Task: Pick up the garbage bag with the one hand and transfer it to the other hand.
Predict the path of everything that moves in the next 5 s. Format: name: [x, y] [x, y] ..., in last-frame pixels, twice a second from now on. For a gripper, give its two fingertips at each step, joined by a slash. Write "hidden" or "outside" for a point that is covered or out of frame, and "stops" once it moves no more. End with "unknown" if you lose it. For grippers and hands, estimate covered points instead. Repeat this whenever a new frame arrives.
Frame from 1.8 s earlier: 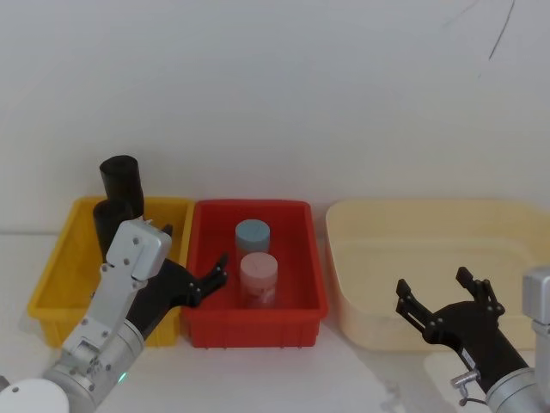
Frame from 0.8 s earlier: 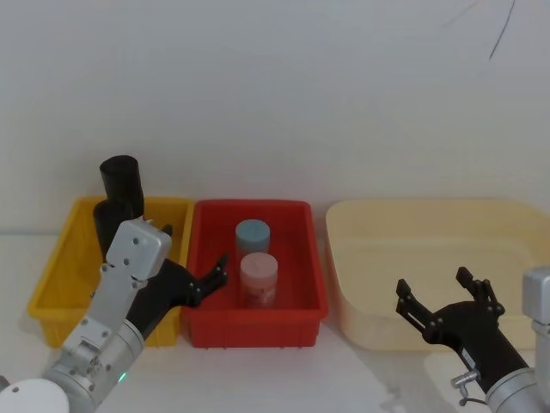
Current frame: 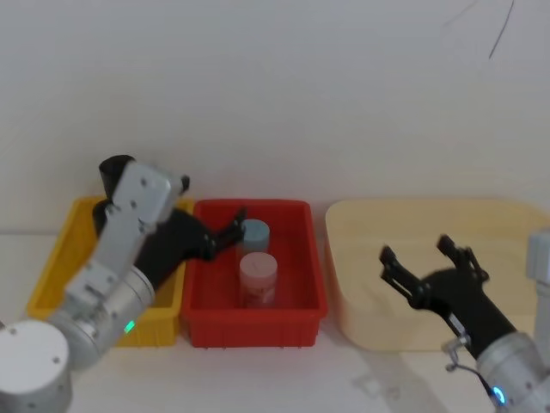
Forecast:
robot's left gripper: [191, 179]/[245, 211] [103, 134]/[165, 166] [12, 176]/[77, 200] [13, 197]/[75, 219] [46, 205]/[101, 228] [72, 206]/[122, 227] [84, 207]/[131, 227] [101, 213]/[143, 235] [98, 209]/[141, 233] [110, 208]/[152, 233] [119, 210]/[161, 234]
robot's right gripper: [383, 248]/[438, 235] [311, 199]/[364, 183] [258, 205]/[310, 185] [244, 216]/[294, 194] [237, 229]/[285, 205] [232, 238]/[278, 214] [230, 241]/[276, 217] [229, 249]/[273, 225] [234, 257]/[277, 234] [236, 267]/[277, 242] [234, 273]/[275, 248]

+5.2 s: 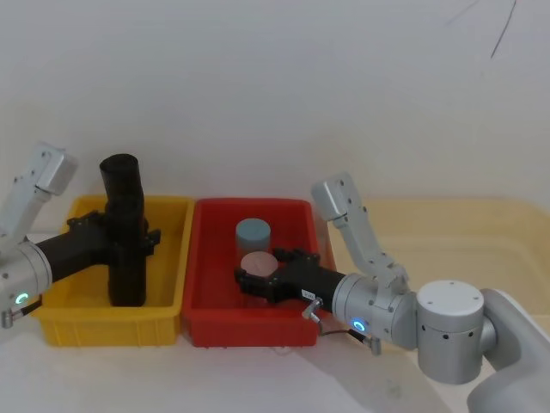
black garbage bag roll: [125, 250] [125, 250] [125, 250] [129, 215] [161, 140] [235, 77] [327, 63] [389, 81] [405, 87] [409, 88] [410, 89]
pink-lidded toothpick jar: [259, 280] [257, 281] [256, 281] [263, 239] [300, 169] [382, 129] [475, 155] [490, 216] [463, 268] stops
robot's left gripper: [123, 211]/[160, 233] [133, 217]/[153, 229] [135, 218]/[151, 228] [136, 183]/[152, 193] [169, 101]/[186, 113] [248, 36]/[265, 49] [346, 26]/[361, 38] [410, 44]/[424, 55] [423, 48]/[436, 60] stops
robot's right gripper: [235, 272]/[272, 250] [239, 269]/[266, 253] [239, 269]/[266, 253] [245, 226]/[274, 210] [286, 149]/[319, 135] [369, 110]/[406, 97] [462, 138]/[503, 127] [495, 172]/[548, 161] [488, 173]/outside [438, 147]/[499, 125] [383, 123]/[439, 95]

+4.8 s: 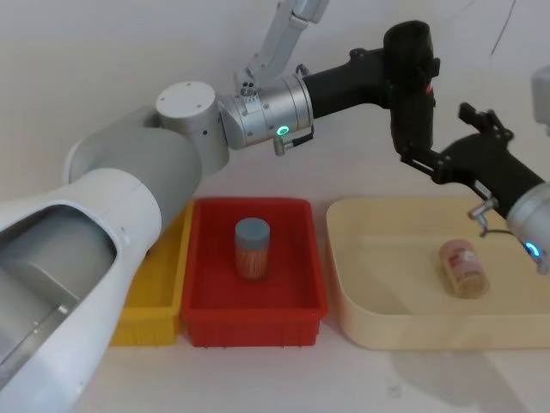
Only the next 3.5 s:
black garbage bag roll: [410, 89] [410, 89] [410, 89] [410, 89] [409, 88] [425, 89] [462, 174] [504, 280]
pink-lidded toothpick jar: [464, 268] [462, 268] [462, 268] [462, 268] [462, 268] [462, 268] [470, 269] [481, 270]
robot's left gripper: [427, 50]/[440, 62] [427, 50]/[440, 62] [427, 50]/[440, 62] [427, 50]/[440, 62] [426, 49]/[443, 64] [418, 42]/[451, 72] stops
robot's right gripper: [401, 132]/[458, 106] [372, 113]/[427, 85] [372, 103]/[423, 77] [380, 95]/[411, 80] [381, 95]/[411, 80] [395, 96]/[426, 82] [441, 107]/[475, 96] [487, 127]/[548, 117]

